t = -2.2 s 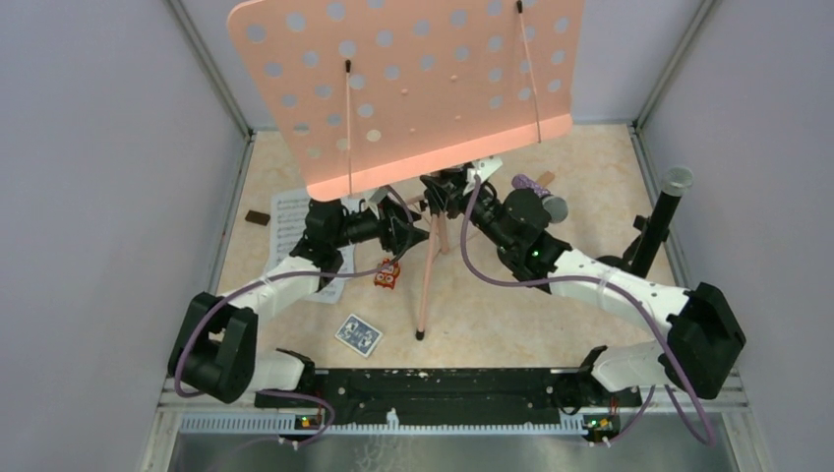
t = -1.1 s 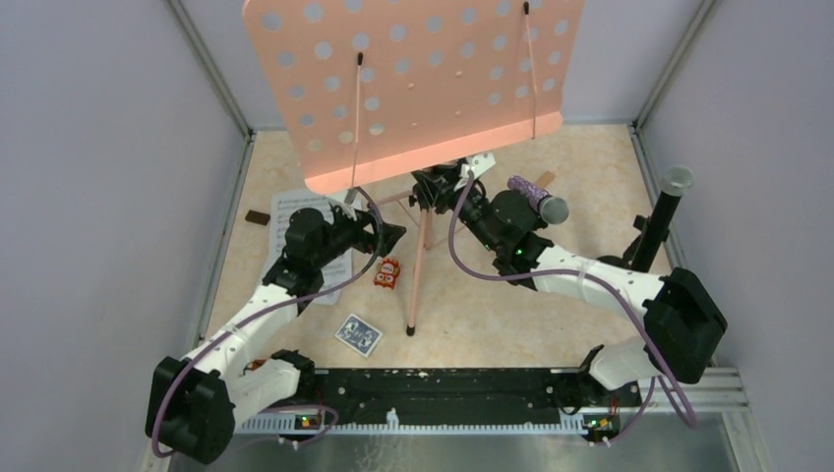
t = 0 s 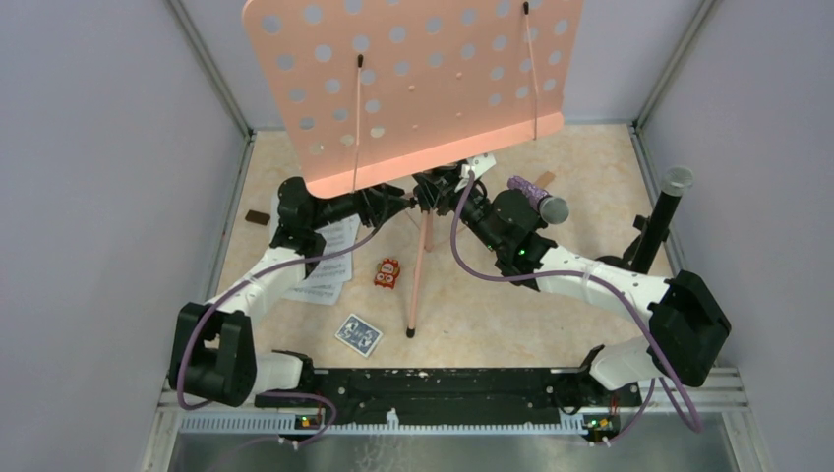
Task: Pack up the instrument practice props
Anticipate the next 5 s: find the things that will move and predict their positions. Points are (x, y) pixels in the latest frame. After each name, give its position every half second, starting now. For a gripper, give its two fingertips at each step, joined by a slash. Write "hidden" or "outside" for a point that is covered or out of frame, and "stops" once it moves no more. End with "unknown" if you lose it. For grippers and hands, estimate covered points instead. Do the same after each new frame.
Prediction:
robot's left gripper: (404, 191)/(410, 201) (413, 199)/(416, 203) (416, 201)/(416, 201) (414, 200)/(414, 200) (414, 200)/(414, 200) (382, 218)/(385, 186) (348, 189)/(374, 208) (375, 190)/(394, 229) (408, 193)/(416, 222) (414, 197)/(418, 214) (416, 204)/(416, 204)

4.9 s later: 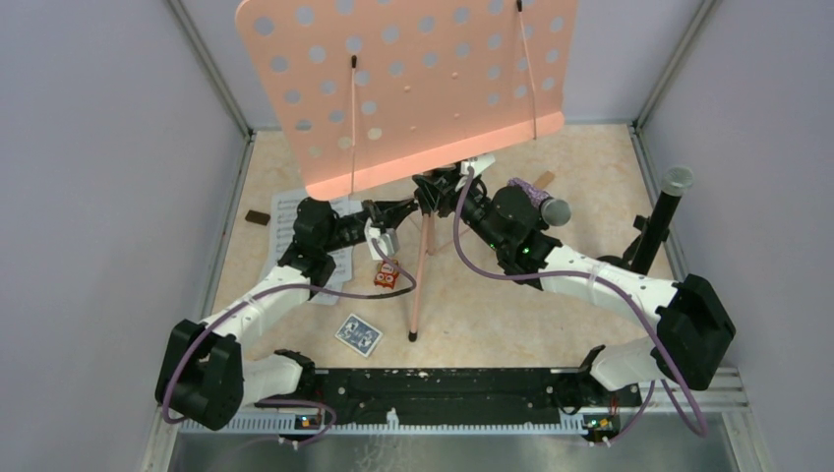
pink perforated music stand: (413, 99) (415, 98) (416, 97) (417, 93) (415, 94) (410, 97) (406, 100) (401, 100) (393, 100) stops
robot's left gripper: (416, 204)/(416, 205) (417, 204)/(417, 204) (417, 204)/(417, 204) (421, 202)/(421, 202) (420, 203)/(420, 201) (391, 217)/(404, 197) (351, 210)/(381, 214) (374, 204)/(398, 243) (389, 199)/(405, 241) (402, 192)/(412, 223) (401, 195)/(407, 215)
robot's right gripper: (416, 176)/(420, 173) (417, 175)/(422, 172) (417, 174)/(422, 171) (419, 171)/(424, 168) (418, 171)/(423, 168) (412, 176)/(417, 173) (411, 176)/(416, 173) (409, 177)/(414, 174) (404, 179)/(409, 176) stops

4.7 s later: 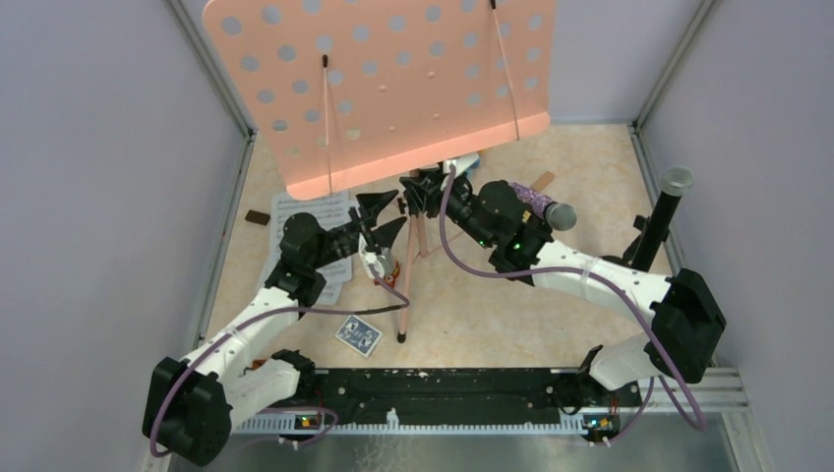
robot's left gripper: (398, 192)/(406, 217) (402, 194)/(406, 208) (395, 198)/(400, 213) (398, 201)/(400, 205) (399, 205)/(401, 209) (398, 215)/(400, 218) (408, 213)/(410, 214) (389, 227)/(412, 237) (389, 217)/(409, 238) (380, 214)/(395, 224) (385, 215)/(395, 224)

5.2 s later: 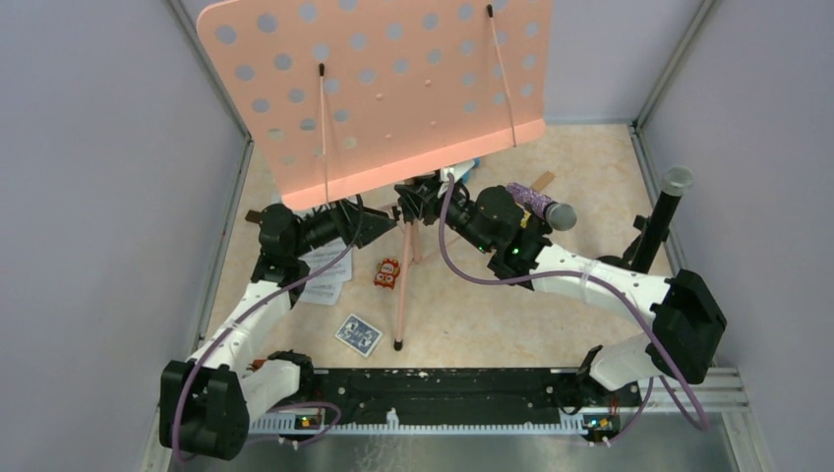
robot's left gripper: (388, 214)/(395, 220) (391, 213)/(396, 218) (395, 214)/(400, 217) (397, 214)/(398, 214) (392, 217)/(392, 215) (382, 214)/(375, 190) (351, 208)/(374, 208) (363, 211)/(386, 248) (388, 207)/(397, 231) (398, 211)/(401, 223) (401, 215)/(401, 215)

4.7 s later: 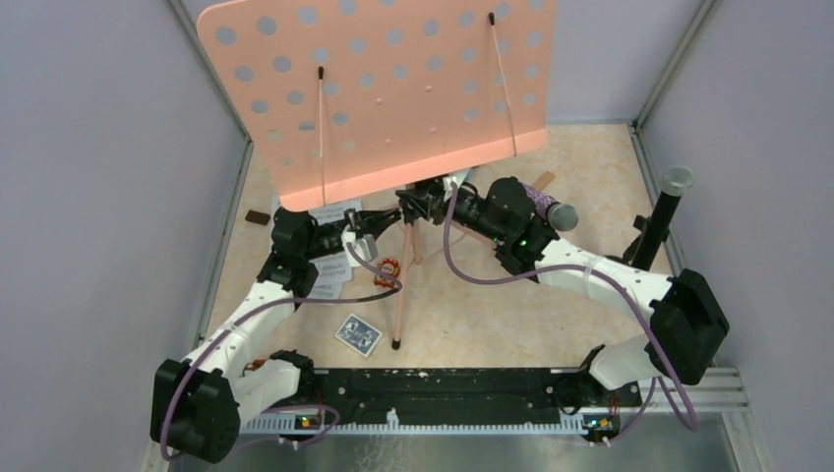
robot's left gripper: (400, 214)/(400, 214) (400, 215)/(400, 215) (398, 213)/(398, 213) (398, 211)/(398, 211) (400, 213)/(398, 208) (347, 217)/(363, 204) (352, 201)/(379, 235) (384, 214)/(393, 240) (395, 217)/(400, 232) (399, 221)/(399, 221) (389, 216)/(389, 216)

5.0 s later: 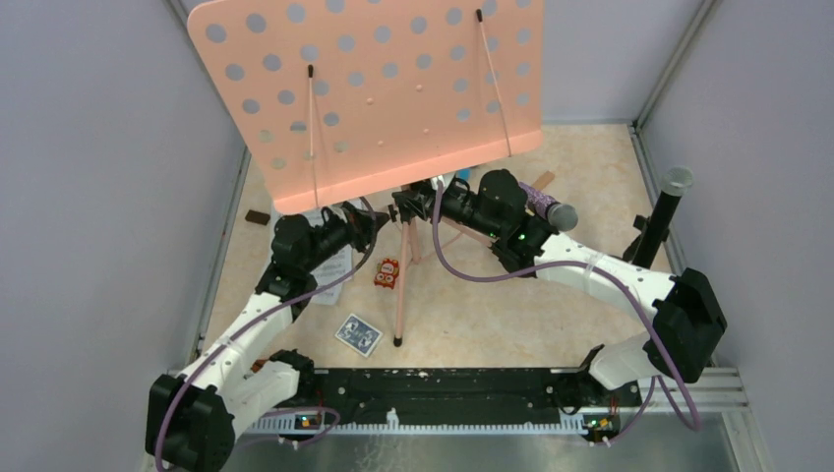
pink perforated music stand: (375, 110) (384, 114) (391, 117) (392, 119) (388, 120) (405, 116) (422, 114) (428, 125) (468, 118) (463, 120) (451, 123)
robot's left gripper: (389, 215)/(389, 215) (373, 234)/(396, 242) (378, 228)/(399, 250) (403, 244)/(419, 265) (417, 256)/(421, 260) (422, 245)/(424, 248) (424, 230)/(434, 245) (421, 253)/(434, 269) (427, 252)/(429, 254) (425, 256)/(429, 260) (424, 258)/(428, 263)
robot's right gripper: (397, 192)/(400, 187) (403, 193)/(407, 189) (412, 209)/(434, 187) (437, 241)/(455, 220) (435, 219)/(440, 214) (435, 216)/(442, 211) (436, 220)/(442, 217) (435, 227)/(440, 223) (444, 225)/(447, 223) (443, 240)/(457, 229) (426, 247)/(446, 228)

